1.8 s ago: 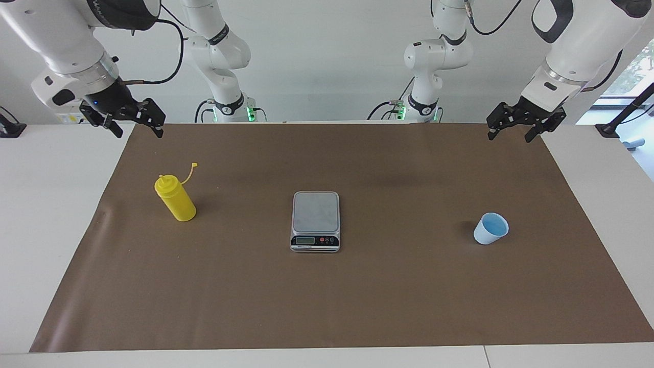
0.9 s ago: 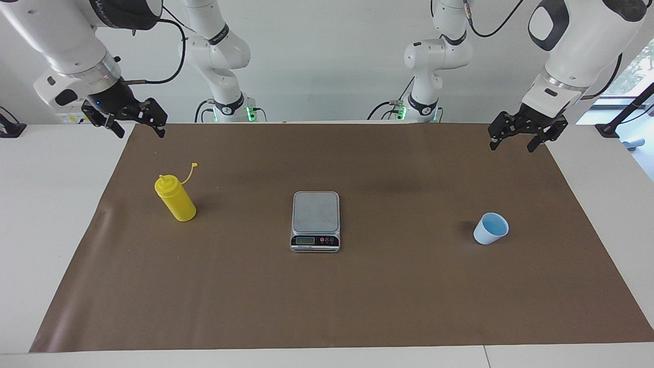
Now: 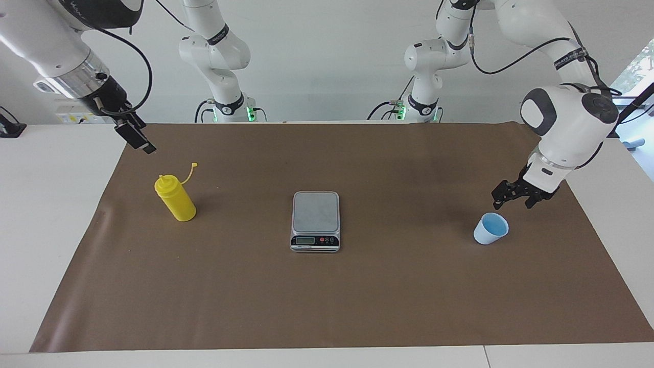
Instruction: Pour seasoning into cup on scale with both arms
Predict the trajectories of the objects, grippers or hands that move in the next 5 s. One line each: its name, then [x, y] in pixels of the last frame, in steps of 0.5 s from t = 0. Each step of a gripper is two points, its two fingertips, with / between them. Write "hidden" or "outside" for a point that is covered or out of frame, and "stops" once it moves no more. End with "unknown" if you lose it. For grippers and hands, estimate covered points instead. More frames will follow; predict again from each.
light blue cup: [491, 229] [491, 229] [491, 227] [481, 215] [424, 204] [356, 206] [324, 207] [317, 209] stops
robot's left gripper: [498, 207]/[528, 205] [493, 223]/[521, 221] [495, 230]/[508, 228] [499, 215]/[500, 215] [429, 206]/[430, 206] [360, 205]/[361, 205] [331, 205]/[332, 204] [325, 208]/[326, 207] [324, 208]/[327, 208] [316, 201]/[342, 195] [362, 196]/[390, 190]
robot's right gripper: [142, 127]/[151, 149] [142, 140]/[131, 167] [140, 161]/[128, 188] [146, 173]/[142, 200] [152, 186]/[148, 212] [163, 192]/[161, 217] [167, 187]/[164, 212] [174, 192]/[171, 217] [178, 191]/[175, 216] [181, 195]/[178, 213] [182, 198]/[180, 214]

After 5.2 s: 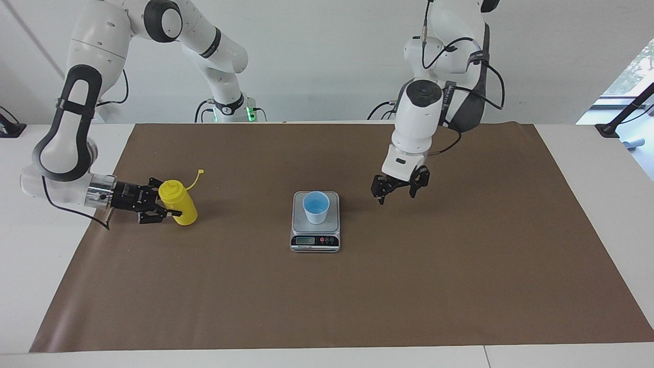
yellow squeeze bottle: [179, 202] [190, 202] [210, 208] [240, 208] [250, 208] [248, 208] [248, 206] [246, 203] [244, 199] [253, 195] [262, 194]
robot's left gripper: [382, 202]/[411, 196] [448, 200]/[479, 196] [478, 182]/[510, 180] [491, 157]/[526, 155] [487, 147]/[521, 146] stops
robot's right gripper: [183, 200]/[181, 214] [193, 200]/[189, 214] [213, 206]/[209, 221] [243, 205]/[240, 219] [246, 204]/[243, 218] [246, 204]/[244, 217] [245, 201]/[241, 215] [238, 196]/[235, 211] [236, 195]/[234, 210] [248, 191]/[247, 205] [259, 187]/[259, 201]

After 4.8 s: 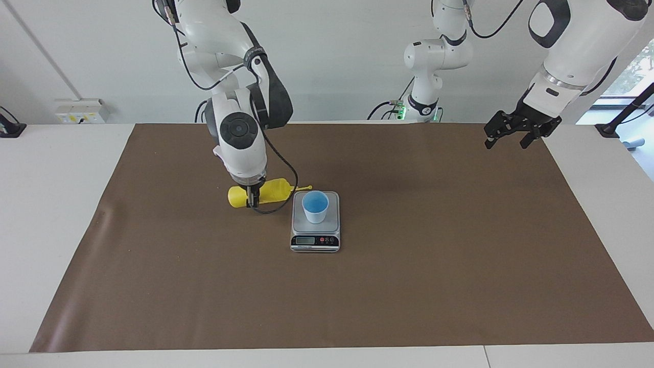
yellow squeeze bottle: [261, 193] [265, 195] [268, 194] [268, 193] [263, 195] [263, 194] [260, 192] [261, 194] [261, 193] [241, 178] [197, 160]
robot's right gripper: [255, 188]/[255, 202] [260, 190]/[259, 204] [261, 191]/[261, 205] [263, 187]/[263, 200] [259, 188]/[258, 202] [258, 188]/[258, 202] [255, 185]/[255, 200] [258, 187]/[258, 202] [259, 187]/[258, 202] [244, 173]/[245, 189] [198, 155]/[200, 171]

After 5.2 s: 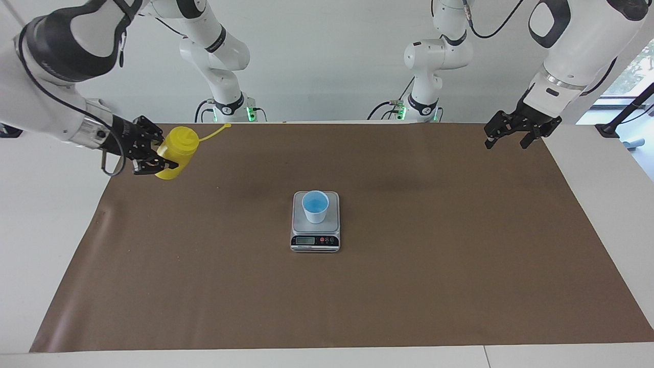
yellow squeeze bottle: [177, 152] [157, 167] [169, 185] [179, 197] [184, 202] stops
robot's right gripper: [175, 150]/[176, 166] [162, 167]/[157, 180] [179, 183]/[171, 196] [188, 198]/[181, 211] [193, 201]/[185, 213] [194, 202]/[187, 214] [193, 194]/[178, 217] [168, 176]/[156, 199] [167, 150]/[164, 171] [167, 146]/[175, 163] [149, 139]/[176, 148]

